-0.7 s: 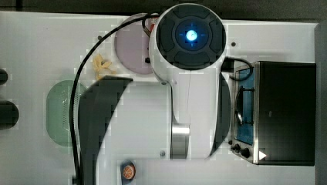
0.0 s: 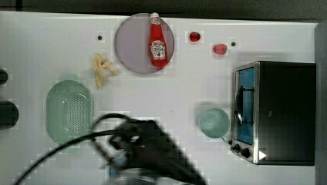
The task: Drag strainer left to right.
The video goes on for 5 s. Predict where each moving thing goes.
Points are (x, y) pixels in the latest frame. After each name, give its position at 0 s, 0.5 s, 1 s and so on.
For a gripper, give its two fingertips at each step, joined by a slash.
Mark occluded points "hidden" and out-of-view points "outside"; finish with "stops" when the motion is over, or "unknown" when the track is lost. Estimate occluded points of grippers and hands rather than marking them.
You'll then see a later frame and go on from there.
green oval strainer: (70, 113) (70, 113) (70, 113) (70, 113) (70, 115) (72, 116) (83, 115) (102, 114) (121, 114) (140, 113) (159, 112)
gripper: (166, 165)/(137, 130) (86, 143)/(58, 122) (67, 141)/(53, 118) (73, 137)/(69, 114) (86, 135)/(85, 114) (85, 131)/(84, 111) (98, 126)/(99, 106) (118, 126)/(120, 106) (137, 124)/(138, 103) (152, 124)/(154, 104) (173, 122)/(174, 102)

